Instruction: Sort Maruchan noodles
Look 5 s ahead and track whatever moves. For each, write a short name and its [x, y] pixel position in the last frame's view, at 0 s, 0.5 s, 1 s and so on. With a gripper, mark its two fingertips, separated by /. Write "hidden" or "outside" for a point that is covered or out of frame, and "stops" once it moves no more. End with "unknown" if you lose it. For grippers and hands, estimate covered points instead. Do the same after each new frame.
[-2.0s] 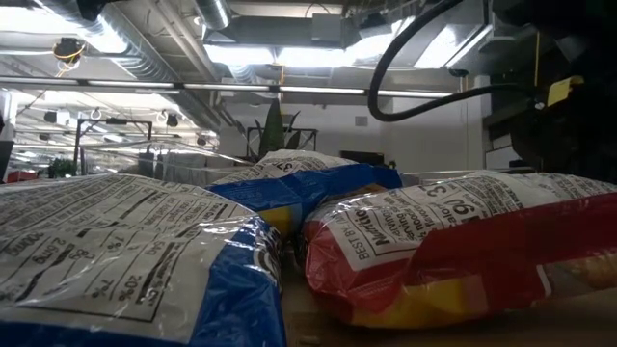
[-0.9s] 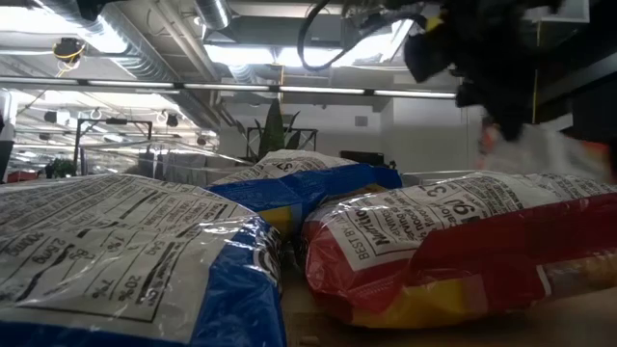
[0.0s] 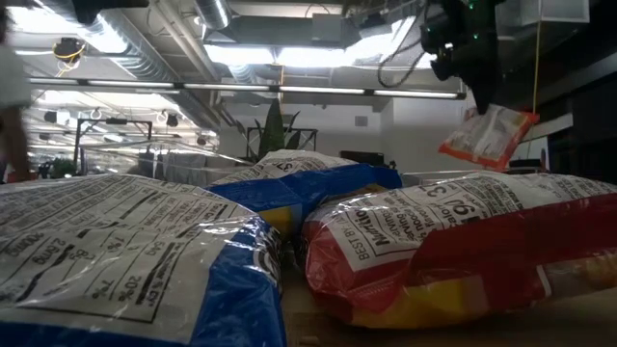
orange ramen packet: [489, 137] [497, 151] [512, 163] [519, 173] [515, 178] [514, 179] [514, 179] [514, 179] hidden hidden hidden
robot's left gripper: [149, 6]/outside [149, 9]/outside [147, 12]/outside [147, 14]/outside stops
robot's right gripper: [482, 115]/[482, 115] [485, 130]/[485, 130] [497, 141]/[497, 141] [513, 158]/[514, 158] [479, 164]/[484, 162] [475, 121]/[487, 120] [506, 141]/[508, 140] [501, 179]/[501, 179] [482, 158]/[482, 158] [418, 111]/[418, 111] [364, 67]/[368, 77]

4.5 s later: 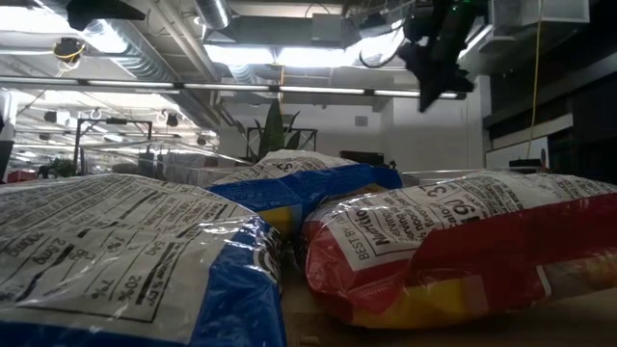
robot's left gripper: [146, 18]/outside [146, 17]/outside [144, 16]/outside [138, 25]/outside [137, 25]/outside [137, 25]/outside [138, 25]/outside [138, 26]/outside [139, 27]/outside [139, 28]/[138, 1] [139, 29]/[139, 4]
robot's right gripper: [418, 111]/[418, 111] [364, 67]/[368, 77] [356, 34]/[366, 58] [342, 155]/[354, 151] [356, 233]/[369, 215] [357, 206]/[370, 192] [359, 224]/[377, 205] [355, 231]/[373, 213] [347, 191]/[367, 188] [327, 222]/[352, 213] [363, 229]/[381, 218]

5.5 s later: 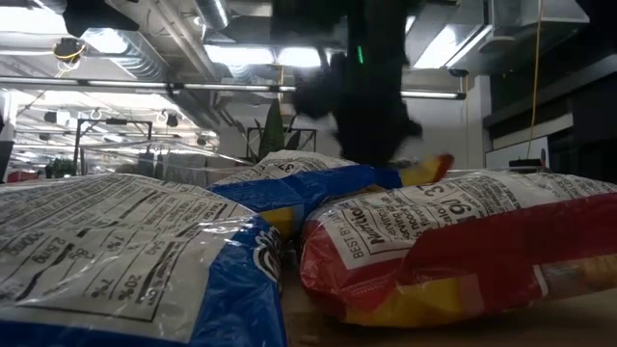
robot's left gripper: [139, 29]/[139, 4] [135, 41]/[139, 19] [135, 43]/[142, 20] [133, 45]/[142, 26] [131, 46]/[142, 29] [131, 47]/[141, 29] [131, 48]/[138, 27] [130, 49]/[140, 26] [129, 50]/[141, 26] [129, 50]/[140, 26] [128, 53]/[139, 31]
robot's right gripper: [358, 203]/[358, 203] [331, 53]/[331, 53] [405, 98]/[400, 96] [423, 250]/[410, 214] [415, 248]/[414, 234] [388, 184]/[388, 184] [492, 120]/[494, 120] [537, 115]/[605, 124] [477, 206]/[532, 231] [401, 222]/[449, 250] [386, 223]/[411, 241]

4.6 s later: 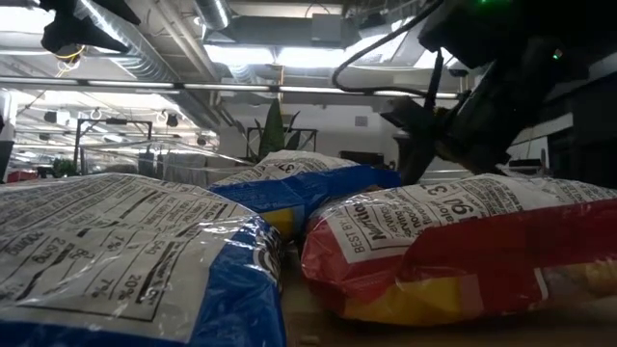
red and yellow ramen packet: hidden hidden hidden hidden [353, 130] [365, 155] [363, 177] hidden hidden hidden hidden
blue ramen packet: [294, 193] [294, 193] [287, 195] [280, 197] stops
blue ramen packet: [125, 265] [125, 265] [114, 263] [102, 262] [94, 261] stops
robot's left gripper: [129, 51]/[140, 26] [128, 53]/[139, 31] [128, 53]/[139, 32] [127, 53]/[138, 32] [127, 53]/[137, 35] [127, 53]/[137, 35] [127, 53]/[138, 35] [126, 55]/[137, 37] [122, 60]/[131, 41] [117, 62]/[122, 41] [115, 62]/[120, 39]
robot's right gripper: [391, 223]/[439, 253] [390, 225]/[406, 238] [382, 206]/[383, 207] [363, 122]/[363, 122] [365, 100]/[365, 100] [359, 138]/[359, 138] [355, 167]/[355, 167] [343, 154]/[347, 157] [329, 59]/[333, 78] [295, 69]/[314, 103] [281, 109]/[323, 167]

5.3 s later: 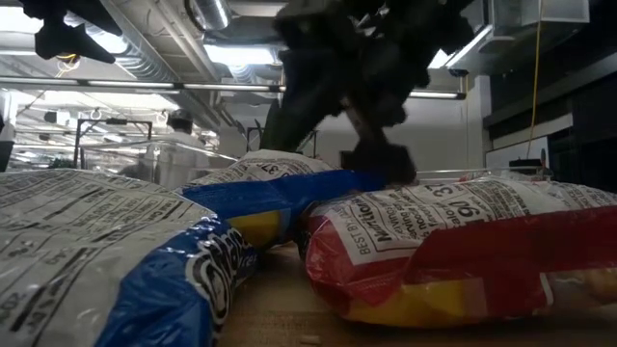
blue ramen packet: [278, 198] [281, 208] [281, 206] [255, 163] [228, 120] [214, 116] [207, 138] [209, 203] stops
blue ramen packet: [94, 261] [89, 260] [77, 257] stops
red ramen packet with white nutrition label: [469, 253] [478, 250] [484, 253] [482, 256] [479, 259] stops
robot's left gripper: [115, 62]/[121, 38] [115, 62]/[122, 38] [117, 62]/[124, 39] [117, 62]/[124, 39] [117, 63]/[125, 40] [118, 63]/[127, 41] [119, 62]/[128, 41] [119, 62]/[128, 41] [89, 58]/[86, 17] [43, 121]/[60, 85] outside/[21, 149]
robot's right gripper: [266, 163]/[316, 215] [241, 186]/[293, 247] [268, 203]/[269, 205] [218, 37]/[219, 38] [244, 72]/[244, 72] [228, 124]/[228, 124] [221, 133]/[223, 135] [216, 112]/[228, 123] [240, 93]/[245, 108] [286, 97]/[292, 110] [285, 91]/[292, 104]

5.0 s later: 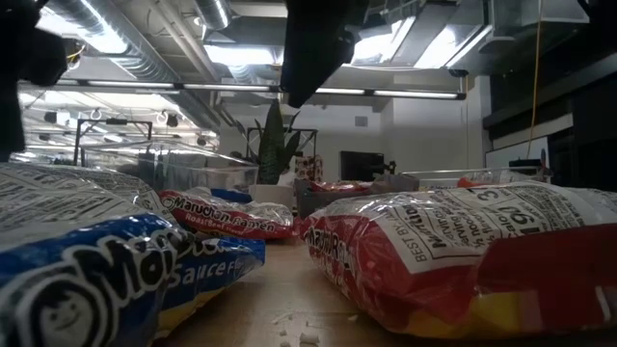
red roast beef ramen packet: [226, 215] [226, 215] [226, 215] [230, 215] [242, 218] [261, 222] stops
blue ramen packet: hidden hidden hidden hidden [56, 141] [153, 39] [182, 3] [184, 0] [182, 0] [188, 0] [193, 0]
robot's left gripper: outside/[21, 149] outside/[30, 195] [30, 230]/[60, 195] [35, 212]/[43, 201] [58, 127]/[59, 126] outside outside outside outside outside outside
robot's right gripper: [285, 91]/[292, 104] [277, 88]/[285, 102] [270, 86]/[281, 100] [262, 82]/[275, 98] [270, 15]/[289, 42] outside outside outside outside/[211, 6] outside/[177, 13] outside/[177, 3]

